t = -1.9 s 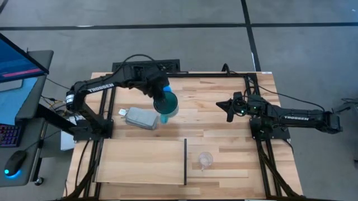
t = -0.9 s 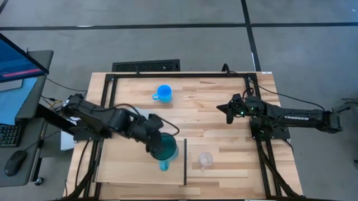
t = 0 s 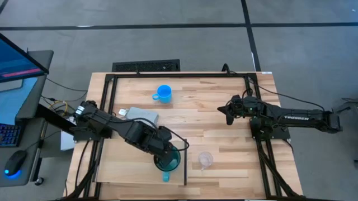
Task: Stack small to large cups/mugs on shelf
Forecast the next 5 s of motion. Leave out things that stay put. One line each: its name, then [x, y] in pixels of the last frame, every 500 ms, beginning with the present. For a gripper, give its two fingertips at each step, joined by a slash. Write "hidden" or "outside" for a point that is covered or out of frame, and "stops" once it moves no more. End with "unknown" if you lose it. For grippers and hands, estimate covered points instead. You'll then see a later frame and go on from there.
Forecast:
robot's left gripper: [164, 150]/[164, 150] [165, 151]/[165, 152] [164, 151]/[165, 153] [164, 151]/[168, 156] [164, 151]/[169, 158] [166, 150]/[170, 156] [162, 144]/[166, 151] [163, 121]/[167, 129] [159, 83]/[162, 90] [156, 67]/[159, 74] [159, 72]/[160, 79]

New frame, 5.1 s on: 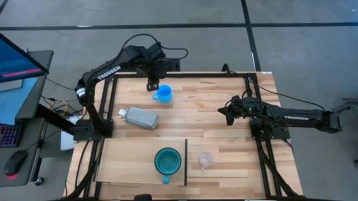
robot's left gripper: [158, 75]/[158, 81] [159, 73]/[157, 80] [165, 75]/[162, 81] [170, 82]/[166, 87] [170, 86]/[167, 90] [170, 86]/[168, 90] [169, 89]/[167, 92] [169, 92]/[169, 96] [160, 79]/[160, 82] [157, 82]/[157, 85] [159, 78]/[161, 82]

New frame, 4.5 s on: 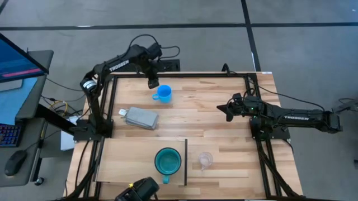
blue plastic mug: [163, 94] [166, 94] [168, 94] [170, 94] [172, 94] stops
robot's left gripper: [157, 82]/[157, 85] [159, 78]/[161, 82] [158, 80]/[160, 84] [156, 89]/[158, 93] [161, 87]/[162, 91] [166, 84]/[166, 89] [171, 89]/[171, 94] [173, 93]/[172, 98] stops

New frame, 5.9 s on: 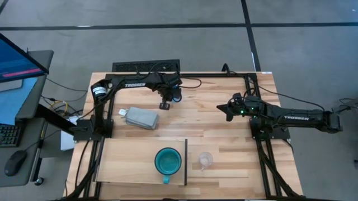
blue plastic mug: [173, 93] [164, 86] [150, 87] [145, 107] [141, 123] [138, 139] [139, 150] [141, 156] [142, 160] stops
robot's left gripper: [172, 98]/[172, 98] [167, 91]/[167, 91] [153, 90]/[153, 90] [150, 109]/[150, 109] [145, 121]/[145, 121] [144, 139]/[144, 139] [149, 149]/[149, 149] [147, 156]/[147, 156] [148, 159]/[148, 159] stops

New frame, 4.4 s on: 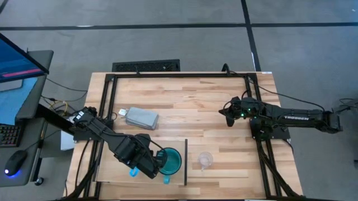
robot's left gripper: [149, 158]/[149, 158] [147, 158]/[150, 159] [150, 155]/[154, 156] [150, 155]/[154, 156] [151, 142]/[155, 143] [138, 93]/[141, 96] [113, 80]/[116, 82] [119, 89]/[121, 92] [124, 96]/[126, 98] stops
robot's right gripper: [218, 112]/[218, 111] [218, 112]/[218, 111] [218, 112]/[219, 111] [218, 112]/[219, 111] [218, 112]/[219, 111] [215, 105]/[215, 105] [214, 103]/[214, 103] [204, 116]/[204, 116] [209, 134]/[209, 134] [210, 138]/[210, 136] [210, 139]/[211, 134]

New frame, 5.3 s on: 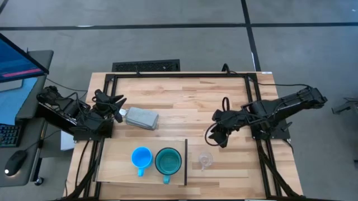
small clear cup: [206, 160] [206, 160] [206, 160] [206, 160] [206, 160] hidden hidden hidden [194, 106] [184, 101] [181, 103]
robot's right gripper: [209, 138]/[211, 132] [210, 140]/[214, 136] [210, 157]/[214, 154] [212, 161]/[216, 158] [211, 157]/[215, 155] [207, 162]/[211, 159] [207, 159]/[207, 159] [207, 135]/[207, 135] [200, 103]/[200, 103] [188, 95]/[188, 95] [184, 100]/[184, 99]

